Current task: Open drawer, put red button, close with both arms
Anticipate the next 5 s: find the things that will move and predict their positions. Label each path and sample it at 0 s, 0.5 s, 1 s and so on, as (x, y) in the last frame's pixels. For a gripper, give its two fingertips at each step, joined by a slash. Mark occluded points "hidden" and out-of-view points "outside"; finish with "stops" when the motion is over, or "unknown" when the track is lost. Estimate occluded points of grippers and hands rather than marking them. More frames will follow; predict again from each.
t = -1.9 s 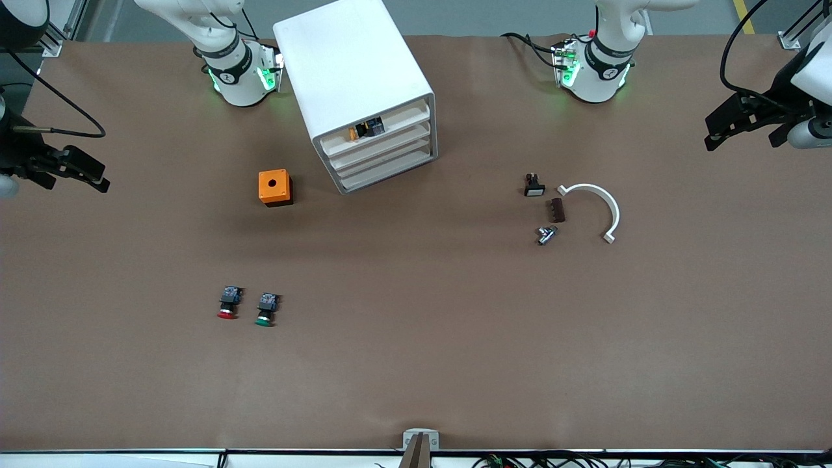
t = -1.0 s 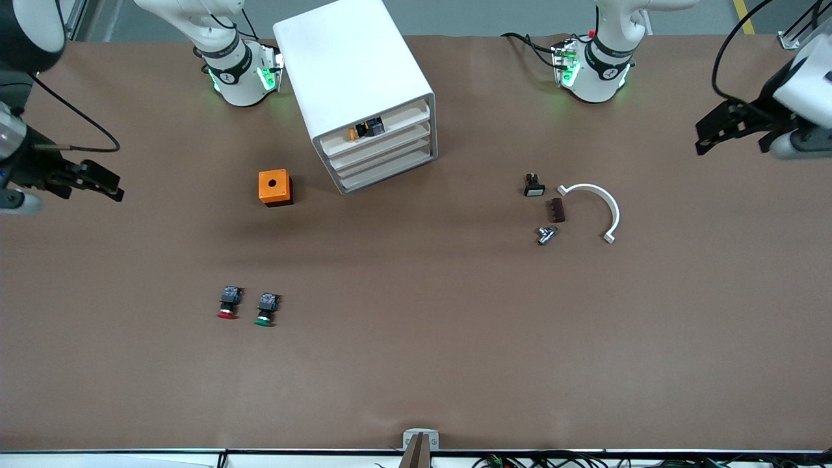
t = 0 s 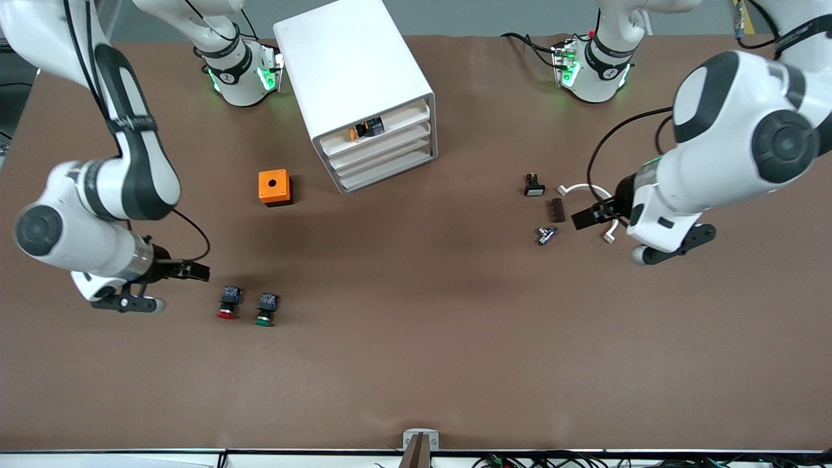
red push button: (230, 303) (230, 303) (229, 303) (227, 305) (224, 305) (215, 302) (211, 294) (221, 280) (242, 262) (270, 247) (301, 233)
white cabinet drawer: (367, 118) (367, 118) (367, 118) (367, 118) (367, 118) (367, 118) (367, 118) (367, 118) (367, 118) (371, 127) (381, 149)
robot's left gripper: (576, 222)/(617, 206) (524, 224)/(556, 197) (496, 201)/(522, 167) (488, 193)/(510, 155) (456, 183)/(469, 143) (436, 177)/(439, 140) (420, 177)/(422, 147) (409, 162)/(409, 142) (400, 149)/(400, 133) (396, 137)/(396, 132) (409, 160)/(410, 157)
robot's right gripper: (168, 274)/(205, 277) (202, 284)/(233, 290) (216, 286)/(242, 293) (224, 291)/(237, 294) (221, 293)/(233, 296) (210, 287)/(223, 292) (205, 278)/(219, 284) (217, 259)/(232, 267) (245, 240)/(259, 250) (278, 223)/(290, 236) (298, 210)/(310, 224)

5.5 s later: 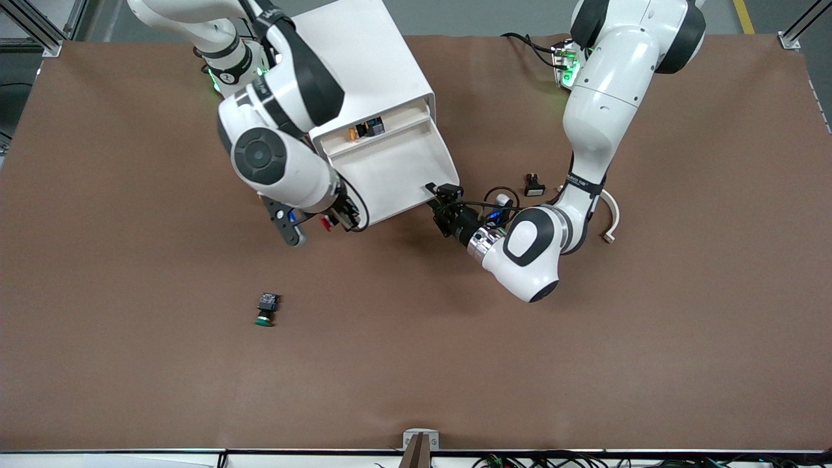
red push button: (335, 217) (372, 203) (389, 202) (392, 201) (393, 201) (395, 200) (395, 200) (395, 200) (395, 200) hidden hidden
white cabinet drawer: (393, 173) (393, 173) (393, 173) (393, 173) (393, 173) (393, 173) (393, 173) (393, 173) (393, 173) (386, 159) (377, 141)
robot's left gripper: (425, 195)/(426, 184) (434, 220)/(438, 190) (457, 243)/(461, 208) (483, 248)/(494, 210) (504, 254)/(523, 218) (482, 266)/(509, 239) (422, 244)/(455, 228) (401, 231)/(436, 218) (396, 227)/(431, 215) (388, 207)/(422, 196) (376, 189)/(410, 179)
robot's right gripper: (344, 199)/(353, 213) (383, 187)/(390, 202) (401, 188)/(405, 203) (402, 184)/(407, 204) (371, 193)/(384, 227) (253, 218)/(277, 248) (140, 218)/(171, 238) (55, 184)/(98, 197) (60, 178)/(107, 184) (53, 178)/(105, 179) (45, 175)/(96, 176)

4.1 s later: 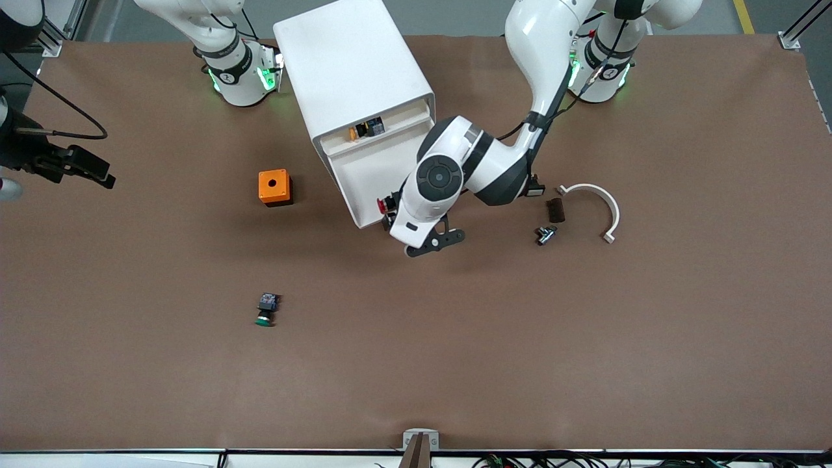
red push button: (395, 200) hidden hidden hidden hidden hidden hidden (368, 143) stops
white cabinet drawer: (393, 173) (384, 156) (376, 138) (369, 125) (367, 118) stops
robot's left gripper: (394, 224)/(428, 213) (386, 204)/(420, 193) (374, 187)/(408, 177) (366, 174)/(400, 166) (360, 163)/(394, 156) (359, 160)/(392, 153) (364, 168)/(398, 162) (404, 217)/(441, 203) (513, 241)/(552, 219) (651, 214)/(698, 197) (726, 181)/(777, 172)
robot's right gripper: (63, 179)/(111, 184) (52, 178)/(105, 178) (44, 175)/(96, 177) (42, 177)/(94, 179) (44, 176)/(95, 179) (46, 177)/(97, 179) (43, 178)/(93, 181) (43, 179)/(93, 182) (42, 182)/(96, 184) (47, 182)/(101, 183) (49, 181)/(102, 182)

